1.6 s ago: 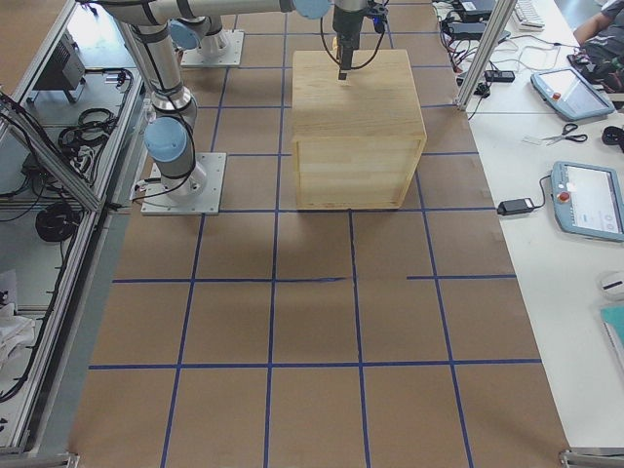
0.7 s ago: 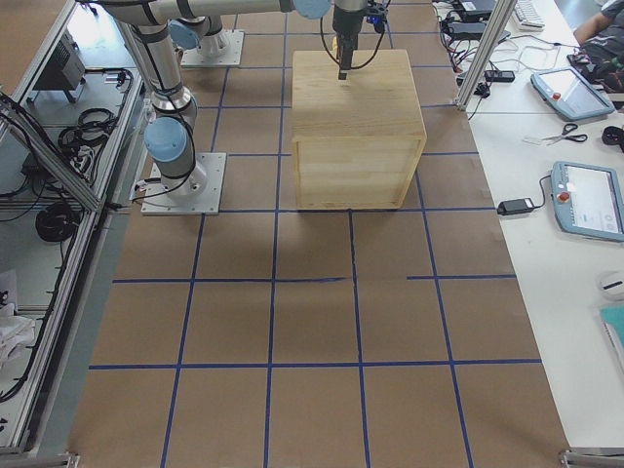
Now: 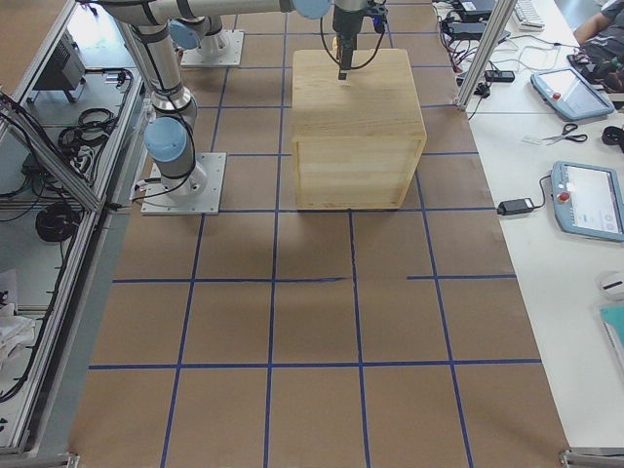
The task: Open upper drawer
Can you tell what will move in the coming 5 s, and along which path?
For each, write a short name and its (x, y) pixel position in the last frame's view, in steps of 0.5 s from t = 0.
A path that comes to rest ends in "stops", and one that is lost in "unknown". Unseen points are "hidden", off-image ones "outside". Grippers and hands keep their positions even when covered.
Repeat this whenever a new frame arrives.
wooden drawer: hidden hidden (350, 73) (349, 67) (349, 63) (348, 58) (348, 55) stops

